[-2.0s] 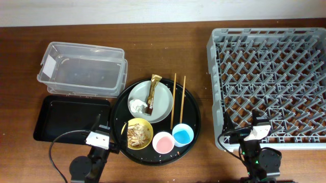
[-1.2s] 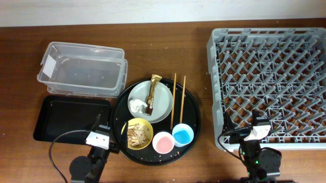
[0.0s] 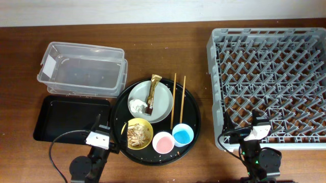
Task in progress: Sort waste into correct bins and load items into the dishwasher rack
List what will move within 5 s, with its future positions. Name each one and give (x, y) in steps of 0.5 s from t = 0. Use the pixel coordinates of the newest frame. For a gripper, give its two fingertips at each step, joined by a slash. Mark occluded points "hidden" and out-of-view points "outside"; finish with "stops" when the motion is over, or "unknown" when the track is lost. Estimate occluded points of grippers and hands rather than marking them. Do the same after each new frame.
blue cup: (183, 135) (183, 135) (183, 135) (183, 135) (183, 135) (183, 135) (183, 135) (183, 135) (183, 135) (186, 129) (190, 118)
robot's left gripper: (100, 115)/(127, 123) (100, 115)/(127, 123) (100, 115)/(127, 123) (100, 115)/(127, 123) (100, 115)/(127, 123) (100, 115)/(127, 123) (99, 113)/(126, 121) (110, 111)/(136, 126) (124, 114)/(147, 125) (149, 136)/(162, 140) (145, 134)/(145, 134)
robot's right gripper: (227, 112)/(252, 111) (227, 112)/(252, 111) (227, 112)/(252, 111) (227, 112)/(252, 111) (227, 112)/(252, 111) (227, 112)/(252, 111) (225, 113)/(250, 110) (216, 127)/(239, 115) (212, 115)/(233, 113) (210, 119)/(231, 117) (210, 119)/(231, 117)

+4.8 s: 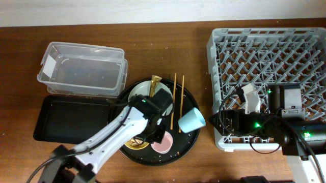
pink cup: (162, 142) (169, 131) (174, 122) (209, 111) (247, 101) (249, 107) stops
blue cup: (192, 120) (188, 114) (184, 108) (184, 108) (184, 108) (184, 108) (184, 108) (184, 108) (185, 113) (185, 116) (185, 116)
wooden chopstick: (181, 104) (179, 104) (176, 104) stops
robot's left gripper: (152, 141)/(152, 141) (155, 118)/(155, 118) (162, 116)/(162, 116) (160, 110)/(162, 122) (144, 116)/(159, 121) (139, 119)/(156, 127) (139, 116)/(156, 124) (138, 118)/(156, 126) (136, 118)/(154, 126) (135, 119)/(154, 126) (135, 121)/(154, 128)
robot's right gripper: (210, 119)/(231, 117) (201, 122)/(210, 111) (190, 131)/(188, 108) (182, 124)/(186, 111) (255, 105)/(271, 112) (245, 93)/(265, 103) (196, 104)/(215, 103) (179, 100)/(194, 91) (177, 107)/(187, 99) (186, 105)/(186, 105) (183, 100)/(196, 94)

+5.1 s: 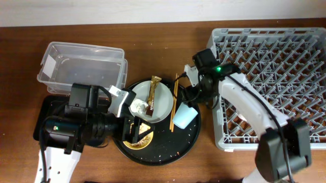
blue cup: (185, 116) (187, 118) (189, 117) (189, 119) (190, 120) (183, 108) (178, 105) (196, 106) (230, 105) (263, 105) (276, 104)
robot's left gripper: (135, 121)/(154, 128) (135, 121)/(154, 128) (135, 120)/(154, 127) (135, 119)/(154, 126) (174, 111)/(192, 121) (177, 117)/(177, 117) (172, 97)/(172, 97) (172, 99)/(172, 99) (160, 87)/(157, 91) (170, 102)/(176, 105) (169, 105)/(177, 109)
robot's right gripper: (183, 102)/(196, 97) (181, 114)/(181, 114) (181, 116)/(182, 116) (182, 104)/(198, 103) (224, 110)/(247, 115) (224, 113)/(247, 118) (189, 103)/(204, 92) (176, 117)/(181, 106) (246, 97)/(259, 100) (273, 102)/(283, 112) (272, 101)/(283, 113)

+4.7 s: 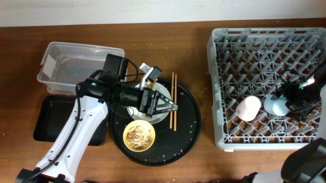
yellow bowl: (139, 136) (139, 136) (139, 136) (139, 136) (139, 136) (133, 134) (111, 121) (90, 109) (81, 106) (86, 106) (127, 119)
food scraps: (139, 137) (139, 137) (139, 137) (139, 137) (139, 137) (134, 136) (111, 129) (91, 124) (84, 124) stops
robot's left gripper: (170, 104)/(178, 108) (169, 106)/(177, 109) (133, 111)/(156, 118) (137, 128)/(155, 131) (149, 137)/(159, 139) (151, 140)/(151, 140) (99, 116)/(99, 116) (87, 105)/(87, 105) (79, 103)/(79, 103) (84, 103)/(84, 103) (132, 124)/(132, 124)
robot's right gripper: (271, 99)/(284, 114) (272, 101)/(283, 113) (247, 94)/(264, 98) (204, 113)/(221, 112) (202, 109)/(223, 110) (221, 99)/(245, 107) (221, 102)/(246, 110) stops

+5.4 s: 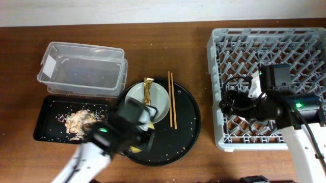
yellow bowl: (139, 136) (146, 141) stops
gold wrapper: (148, 97) (148, 97) (148, 97) (151, 98) (151, 99) (151, 99) (137, 92) (103, 73) hidden hidden hidden
crumpled white tissue: hidden (135, 109) hidden hidden hidden hidden (80, 77) hidden hidden hidden hidden
robot's left gripper: (151, 139)/(151, 139) (152, 145)/(161, 147) (123, 106)/(143, 106) (132, 109)/(140, 110) (110, 76)/(110, 76) (133, 84)/(151, 86) (148, 92)/(148, 92) (87, 71)/(111, 62) (121, 83)/(148, 87) (127, 84)/(154, 90) (106, 58)/(138, 70)

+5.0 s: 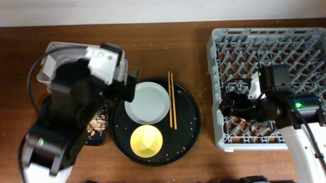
yellow bowl: (146, 141) (146, 141) (146, 141) (151, 136) (176, 109) (207, 83) (260, 64) (252, 70) hidden (240, 79) (240, 79)
grey plate: (147, 103) (147, 103) (147, 103) (147, 103) (147, 103) (147, 103) (147, 103) (147, 103) (147, 103) (153, 104) (145, 111)
robot's left gripper: (106, 58)/(138, 70) (94, 109)/(124, 116) (101, 115)/(128, 121) stops
robot's right gripper: (221, 106)/(245, 115) (220, 107)/(245, 115) (220, 107)/(245, 115) (174, 138)/(195, 134) (165, 140)/(166, 140) (254, 73)/(255, 73) (267, 65)/(267, 65) (255, 77)/(258, 77) (195, 89)/(207, 87) (172, 109)/(177, 108) (171, 114)/(178, 112)

